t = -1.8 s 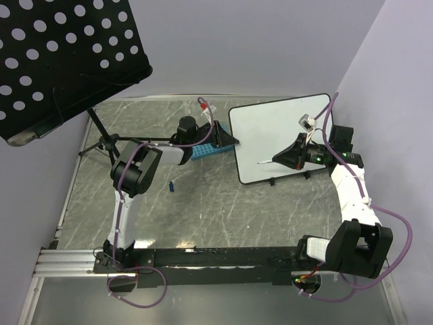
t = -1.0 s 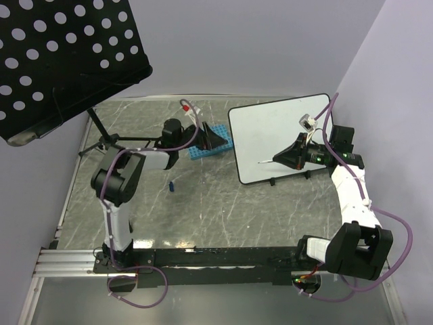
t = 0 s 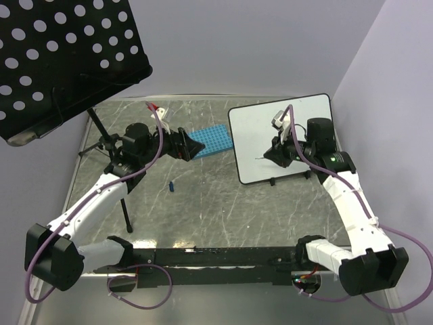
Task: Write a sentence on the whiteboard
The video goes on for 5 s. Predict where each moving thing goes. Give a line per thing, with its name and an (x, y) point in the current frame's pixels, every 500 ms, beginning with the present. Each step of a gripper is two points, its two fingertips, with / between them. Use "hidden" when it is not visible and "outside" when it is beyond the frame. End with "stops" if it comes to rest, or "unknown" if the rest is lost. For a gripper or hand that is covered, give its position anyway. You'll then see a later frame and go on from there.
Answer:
white marker pen: (269, 158) (266, 147) (265, 143) (264, 144) (263, 145) (259, 139) (256, 131) (254, 126) stops
robot's left gripper: (187, 138)/(204, 145) (186, 145)/(202, 152) (181, 144)/(198, 153) (180, 147)/(197, 155) (177, 156)/(194, 163) (172, 153)/(190, 162) stops
robot's right gripper: (264, 154)/(266, 153) (262, 144)/(263, 143) (262, 140)/(263, 138) (261, 141)/(262, 140) (259, 143)/(260, 142) (258, 137)/(259, 135) (252, 127)/(254, 125) (248, 124)/(250, 122) stops

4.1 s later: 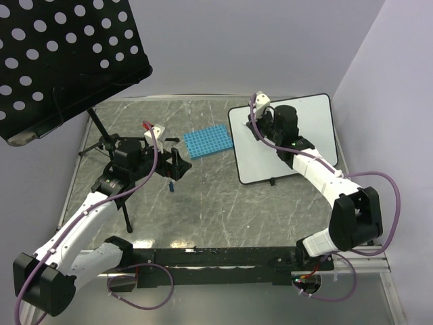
robot's right gripper: (247, 123)/(249, 122) (248, 123)/(249, 122) (247, 124)/(248, 123) (245, 124)/(246, 123) (242, 128)/(243, 126) (242, 131)/(243, 130) (249, 132)/(250, 131) (252, 126)/(253, 125) stops

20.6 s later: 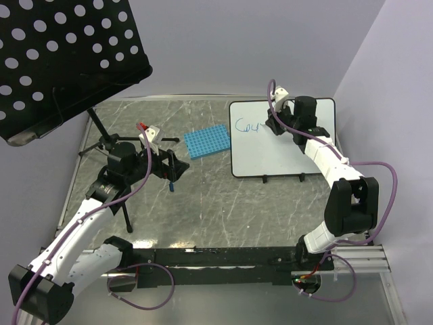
robot's right gripper: (266, 122)/(267, 121) (265, 126)/(267, 124) (265, 127)/(267, 126) (266, 127)/(267, 126) (267, 124)/(269, 123) (269, 122)/(270, 121) (272, 119)/(274, 118) (274, 119)/(276, 118) (274, 121)/(275, 120) (272, 121)/(273, 121) (271, 125)/(272, 124)

